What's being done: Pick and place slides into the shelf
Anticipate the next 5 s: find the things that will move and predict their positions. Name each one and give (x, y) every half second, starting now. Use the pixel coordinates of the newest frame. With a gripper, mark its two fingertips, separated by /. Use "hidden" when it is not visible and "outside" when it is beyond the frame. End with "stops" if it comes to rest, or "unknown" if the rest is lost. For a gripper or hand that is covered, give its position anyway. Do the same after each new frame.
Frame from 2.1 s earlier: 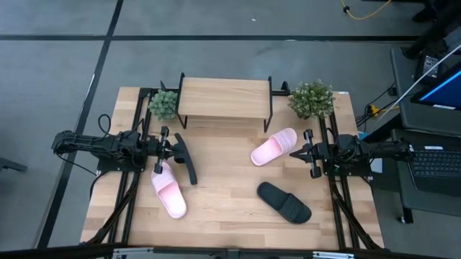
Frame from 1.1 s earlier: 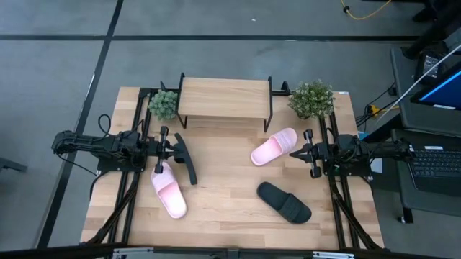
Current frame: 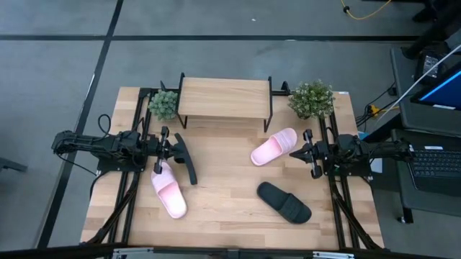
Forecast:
robot's right gripper: (290, 155)/(290, 154) (290, 155)/(290, 154) (290, 155)/(290, 154) (292, 149)/(292, 149) (293, 140)/(293, 140) (279, 144)/(279, 144) (283, 145)/(283, 145) (275, 153)/(275, 153) (275, 154)/(276, 152) (270, 154)/(276, 149) (270, 149)/(278, 143)

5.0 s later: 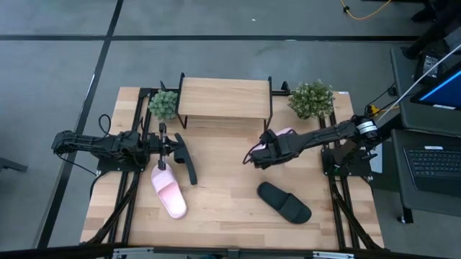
pink slide sandal: (274, 147) (274, 147) (274, 147) (274, 147) (274, 147) (274, 147) (274, 147) (274, 147) (271, 149) (264, 153) (253, 159)
robot's right gripper: (270, 149)/(278, 143) (277, 149)/(285, 143) (274, 149)/(282, 144) (274, 148)/(282, 143) (278, 150)/(286, 144) (278, 147)/(286, 142) (279, 146)/(284, 142) (281, 145)/(283, 143) (282, 145)/(282, 144) (271, 145)/(271, 145) (258, 154)/(258, 154)

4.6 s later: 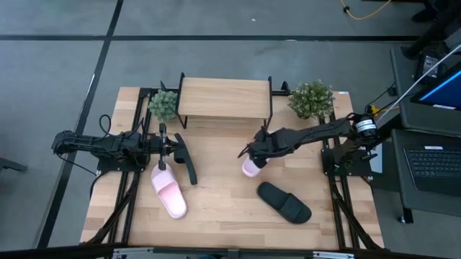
pink slide sandal: (262, 154) (251, 160) (246, 159) (244, 142) (249, 123) (253, 108) (254, 100) (256, 98) stops
robot's right gripper: (267, 147)/(267, 147) (256, 154)/(256, 154) (251, 149)/(251, 149) (250, 132)/(250, 132) (254, 114)/(254, 114) (259, 98)/(259, 98) (263, 87)/(263, 87) stops

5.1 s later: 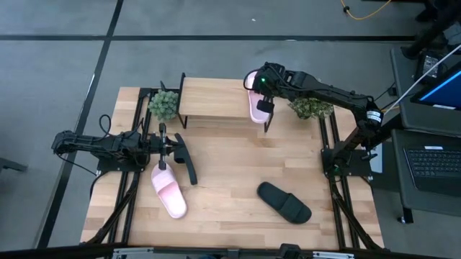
robot's right gripper: (263, 87)/(263, 87) (263, 87)/(263, 87) (263, 87)/(263, 87) (262, 89)/(262, 89) (262, 89)/(262, 88) (261, 92)/(263, 87) (261, 93)/(263, 86) (261, 93)/(263, 86) (259, 92)/(262, 85) (252, 100)/(253, 97) (248, 121)/(248, 121)

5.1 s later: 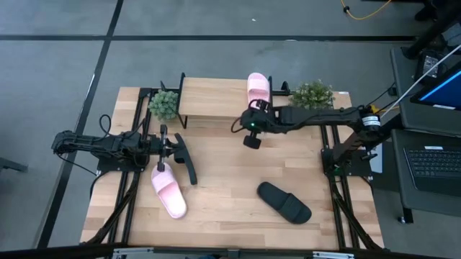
robot's left gripper: (185, 149)/(185, 149) (185, 149)/(185, 149) (184, 153)/(184, 153) (180, 154)/(180, 154) (180, 158)/(180, 158) (176, 170)/(176, 170) (169, 185)/(169, 185) (167, 197)/(167, 197) (163, 201)/(163, 201) (169, 196)/(169, 196) (169, 195)/(169, 197)
robot's right gripper: (247, 123)/(247, 123) (244, 139)/(244, 139) (247, 160)/(247, 160) (250, 169)/(250, 168) stops

